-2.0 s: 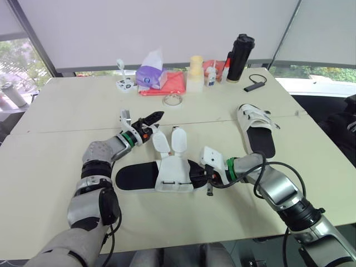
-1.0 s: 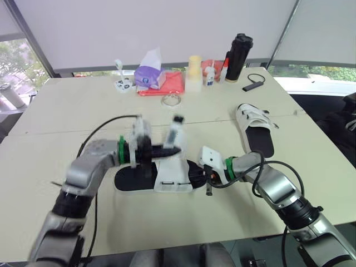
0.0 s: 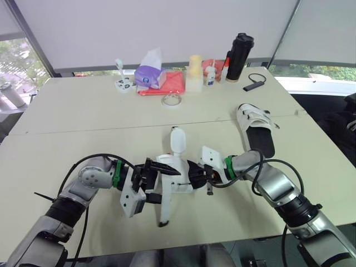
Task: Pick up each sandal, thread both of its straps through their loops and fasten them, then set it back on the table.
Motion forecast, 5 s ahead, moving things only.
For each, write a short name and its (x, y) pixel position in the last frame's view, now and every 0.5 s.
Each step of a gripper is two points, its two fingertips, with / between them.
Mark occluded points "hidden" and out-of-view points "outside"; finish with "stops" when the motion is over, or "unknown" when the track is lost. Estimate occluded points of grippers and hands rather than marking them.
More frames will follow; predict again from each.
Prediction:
left gripper: (181, 174)/(170, 200) (153, 162)/(152, 193) (150, 191)/(154, 215) (171, 196)/(177, 211) (181, 206)/(186, 213) (182, 209)/(184, 210) (171, 172)/(173, 172) (170, 166)/(171, 167) (171, 170)/(172, 172) stops

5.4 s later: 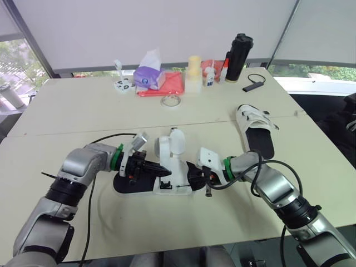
left gripper: (170, 172)/(172, 174) (171, 175)/(172, 177) (170, 181)/(172, 182) (170, 178)/(171, 191) (162, 175)/(163, 200) (148, 185)/(151, 211) (160, 190)/(164, 213) (170, 198)/(173, 211) (174, 205)/(175, 208) (174, 200)/(176, 203) (179, 170)/(181, 171)

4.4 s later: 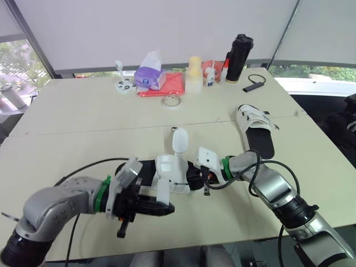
left gripper: (173, 206)/(175, 210) (178, 176)/(180, 177) (177, 145)/(180, 143) (160, 118)/(164, 113) (162, 130)/(166, 126) (163, 143)/(168, 140) (171, 139)/(174, 137) (173, 137)/(176, 135) (173, 138)/(175, 137) (171, 141)/(174, 139) (172, 144)/(176, 142)

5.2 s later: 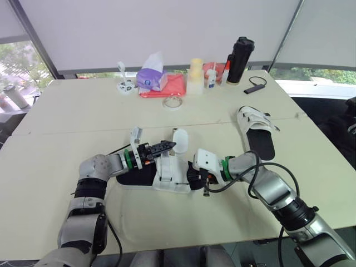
left gripper: (173, 145)/(177, 144) (156, 143)/(160, 140) (159, 142)/(161, 140) (166, 144)/(168, 143) (171, 150)/(172, 151) (165, 153)/(165, 155) (162, 146)/(164, 147) (155, 148)/(157, 148) (161, 140)/(165, 137) (176, 145)/(182, 143) (187, 137)/(193, 134)

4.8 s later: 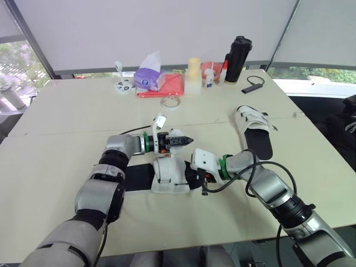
white sandal with black insole: (159, 176) (159, 176) (159, 176) (159, 176) (158, 178) (157, 181) (157, 182) (156, 182) (157, 182) (157, 181) (158, 179)
left gripper: (187, 142)/(194, 140) (186, 125)/(191, 121) (184, 117)/(188, 113) (185, 114)/(188, 111) (188, 138)/(190, 145) (191, 167)/(191, 185) (186, 169)/(185, 193) (165, 163)/(164, 184) (153, 171)/(152, 187) (159, 171)/(159, 180) (165, 169)/(166, 173)

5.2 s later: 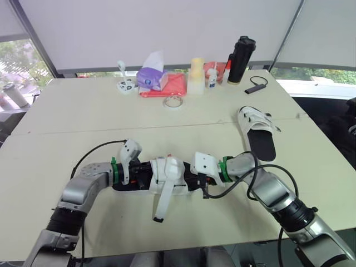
left gripper: (166, 168)/(167, 172) (157, 173)/(158, 176) (146, 186)/(147, 190) (154, 190)/(156, 198) (162, 194)/(166, 206) (164, 196)/(166, 204) (164, 197)/(165, 198) (183, 165)/(185, 165) (185, 160)/(187, 159) (183, 164)/(185, 163) (185, 166)/(187, 165)

